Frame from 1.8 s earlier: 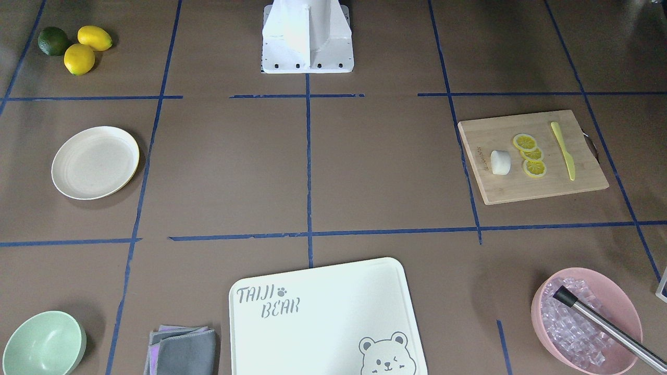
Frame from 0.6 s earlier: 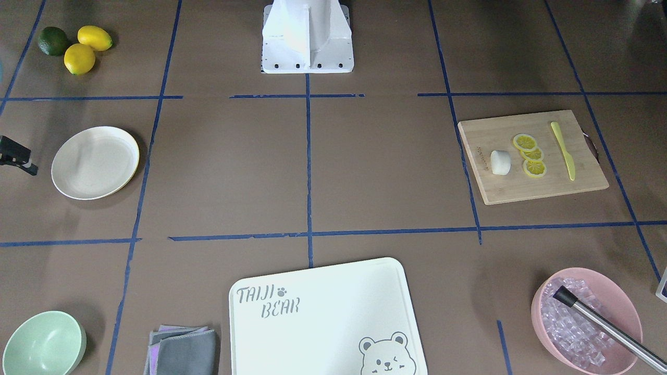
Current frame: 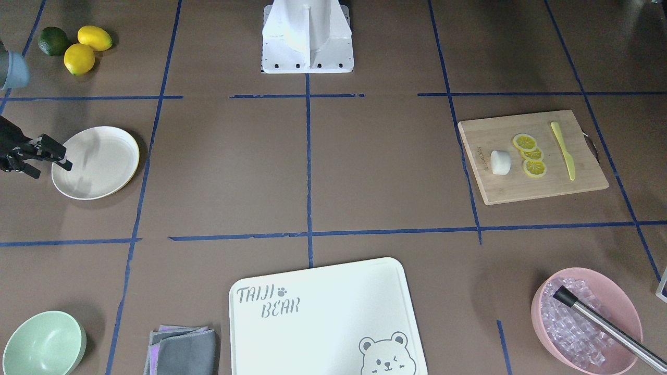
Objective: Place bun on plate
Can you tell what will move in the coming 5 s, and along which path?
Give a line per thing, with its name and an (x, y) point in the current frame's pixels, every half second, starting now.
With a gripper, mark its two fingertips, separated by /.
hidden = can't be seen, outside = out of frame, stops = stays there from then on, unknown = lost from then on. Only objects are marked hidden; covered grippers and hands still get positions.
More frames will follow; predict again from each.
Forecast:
round white plate: (95, 162) (95, 162) (108, 164) (149, 169) (193, 172) (239, 172) (286, 173) (307, 173) stops
robot's right gripper: (69, 168)/(38, 176) (66, 166)/(50, 170) (66, 167)/(65, 167) (101, 173)/(100, 173) (197, 192)/(195, 193) (259, 183)/(257, 183) (271, 177)/(268, 177) (275, 177)/(251, 181) (216, 201)/(178, 205) (64, 214)/(19, 226) outside

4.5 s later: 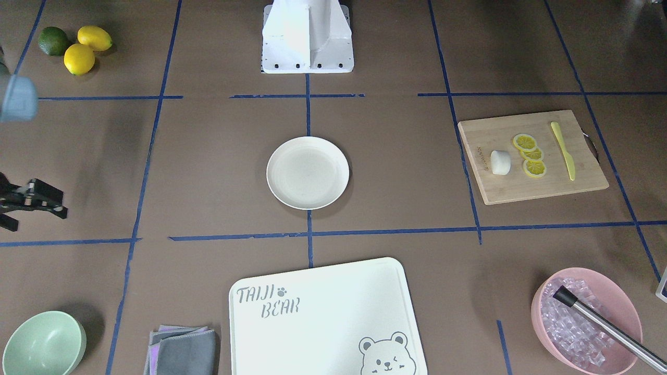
small white bun: (500, 162) (500, 162) (500, 162) (500, 162) (500, 162) (500, 162) (500, 162) (501, 163) (502, 163) (459, 167) (409, 171)
robot's left gripper: outside outside outside outside/(638, 138) (573, 154)/(536, 149) (540, 157)/(505, 151) (526, 162)/(492, 156) (518, 164)/(486, 159) (509, 169)/(496, 167) (500, 171)/(488, 169) (448, 179)/(436, 178)
robot's right gripper: (67, 215)/(22, 226) outside outside outside stops

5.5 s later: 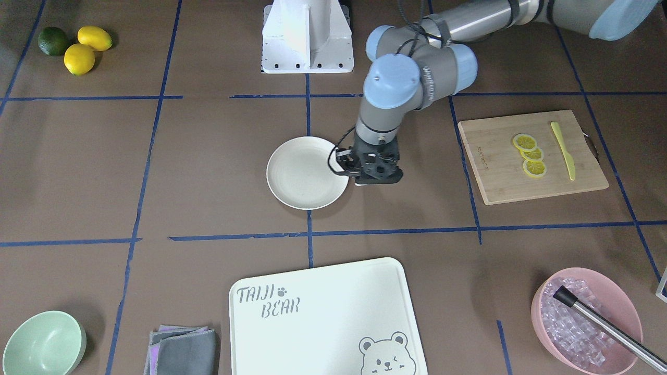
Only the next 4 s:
small white bun: (362, 175) hidden hidden hidden (306, 172) stops
robot's left gripper: (361, 176)/(349, 176) (316, 175)/(303, 175) (321, 178)/(295, 179) (354, 183)/(317, 182) (485, 180)/(446, 172) (647, 159)/(606, 150) outside/(662, 121) stops

